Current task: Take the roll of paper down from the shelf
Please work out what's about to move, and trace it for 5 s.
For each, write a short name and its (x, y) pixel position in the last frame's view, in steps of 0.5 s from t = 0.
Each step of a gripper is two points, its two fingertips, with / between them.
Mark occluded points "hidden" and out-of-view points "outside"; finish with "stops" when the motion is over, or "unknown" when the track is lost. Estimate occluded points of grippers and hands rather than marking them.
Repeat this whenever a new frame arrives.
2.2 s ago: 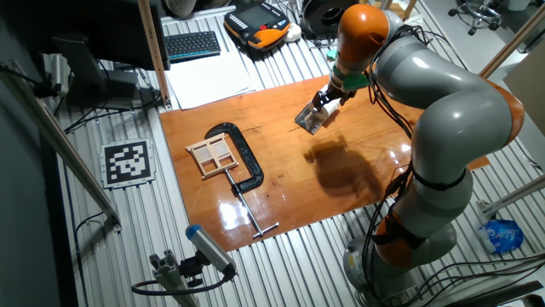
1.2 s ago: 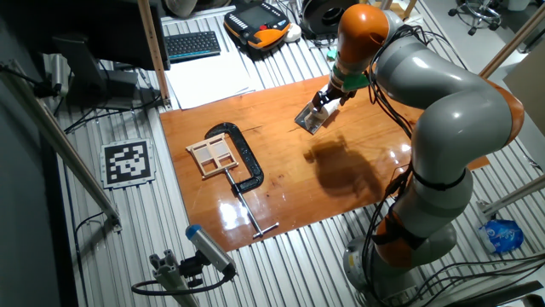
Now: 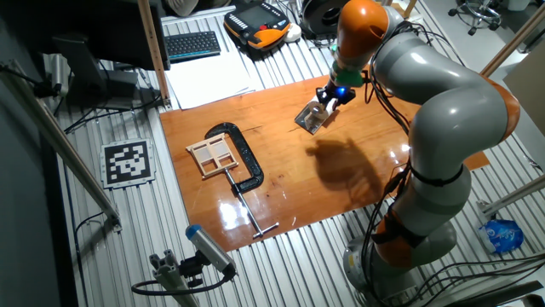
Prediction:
gripper: (325, 109)/(332, 110) (324, 109)/(332, 110) (323, 107)/(331, 108) (322, 103)/(329, 105) (323, 94)/(330, 97) (327, 93)/(327, 94) (328, 90)/(329, 90) (326, 84)/(333, 87) (324, 83)/(334, 89) (322, 83)/(337, 93) (321, 86)/(335, 96)

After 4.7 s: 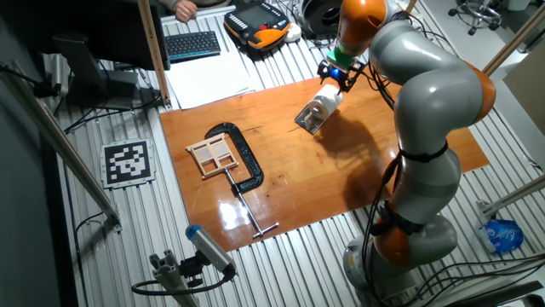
gripper: (322, 84)/(337, 94) (320, 86)/(334, 96) (320, 86)/(334, 96) (319, 86)/(334, 96) (318, 84)/(336, 96) (315, 85)/(333, 98) (314, 91)/(331, 104) (314, 93)/(331, 105) (316, 96)/(333, 108) (314, 99)/(330, 110) (315, 101)/(327, 109)

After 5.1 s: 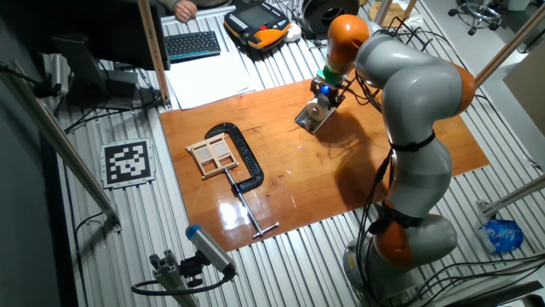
white paper roll: (321, 105) (319, 109) (315, 114) (313, 119) (310, 121) (308, 123) (308, 124) (307, 125) (305, 128) stops
gripper: (315, 101)/(327, 109) (314, 102)/(326, 110) (311, 107)/(323, 115) (309, 111)/(320, 120) (307, 113)/(318, 123) (305, 115)/(316, 125) (305, 117)/(315, 126) (305, 117)/(316, 127) (304, 118)/(316, 126) (303, 119)/(315, 127) (296, 126)/(309, 134)

